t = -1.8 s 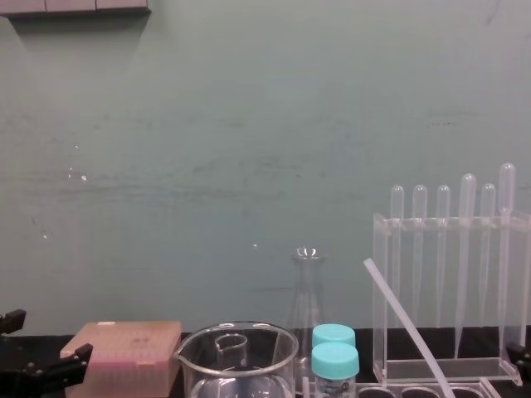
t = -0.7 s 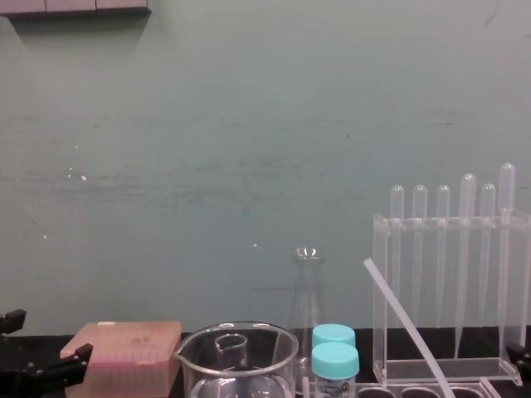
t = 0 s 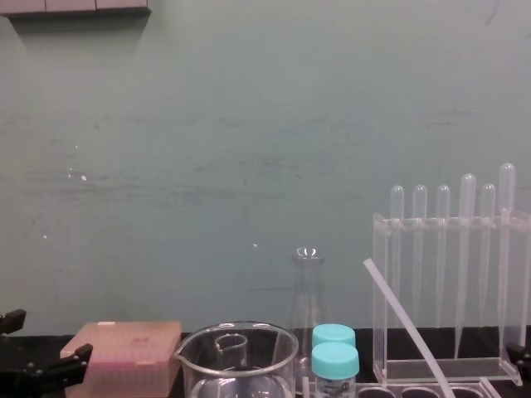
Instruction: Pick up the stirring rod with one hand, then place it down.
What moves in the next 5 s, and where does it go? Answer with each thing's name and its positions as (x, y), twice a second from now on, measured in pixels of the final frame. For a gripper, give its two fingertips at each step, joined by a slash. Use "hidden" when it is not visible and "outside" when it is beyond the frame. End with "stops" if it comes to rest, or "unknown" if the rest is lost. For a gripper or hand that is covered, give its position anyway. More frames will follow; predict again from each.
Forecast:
white plastic stirring rod: (429, 357) (429, 357) (429, 357) (429, 357) (429, 357) (429, 357) (429, 357) (429, 357) (430, 355) (431, 353) (431, 264)
right black gripper: (509, 350)/(529, 318) (465, 270)/(511, 228) (412, 215)/(476, 165) (344, 263)/(394, 222) (350, 306)/(398, 268) (355, 318)/(403, 280) (356, 319)/(402, 282) (363, 312)/(394, 287) (378, 303)/(390, 294) (381, 300)/(390, 295) (395, 205)/(405, 200)

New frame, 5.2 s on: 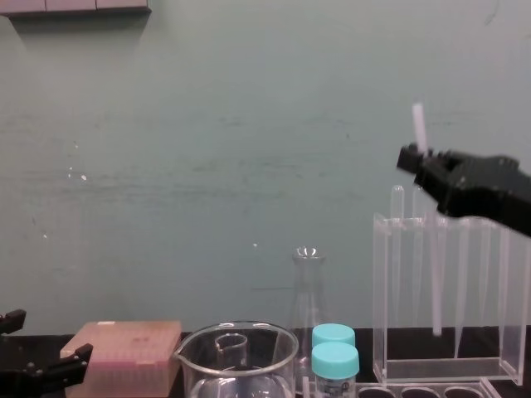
white plastic stirring rod: (431, 220) (479, 224) (485, 243) stops
right black gripper: (402, 158)/(413, 153) (449, 163)/(460, 158) (455, 182)/(467, 177) stops

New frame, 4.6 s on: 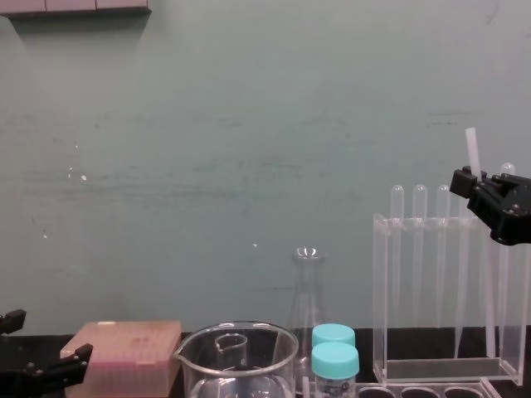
white plastic stirring rod: (485, 242) (485, 242) (485, 242) (480, 245) (469, 252) (457, 260) (446, 300) (441, 331) (440, 335) (434, 340) (430, 356)
right black gripper: (455, 182)/(466, 176) (455, 182)/(466, 176) (455, 182)/(466, 176) (450, 184)/(461, 178) (437, 189)/(448, 183) (424, 194)/(435, 188) (410, 238)/(421, 231) (402, 270)/(412, 263) (400, 274)/(411, 266) (392, 277)/(413, 262) (382, 283)/(420, 255)

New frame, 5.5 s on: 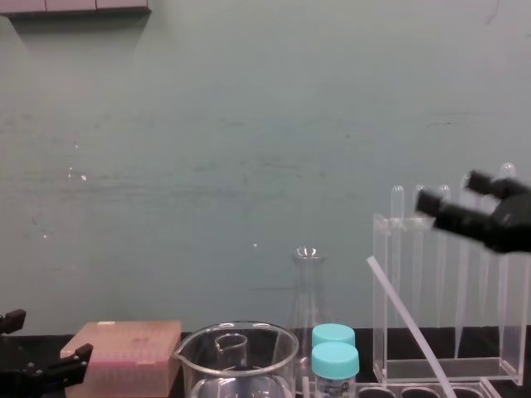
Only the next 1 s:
right black gripper: (421, 201)/(471, 180) (494, 266)/(521, 246) (509, 274)/(529, 254)

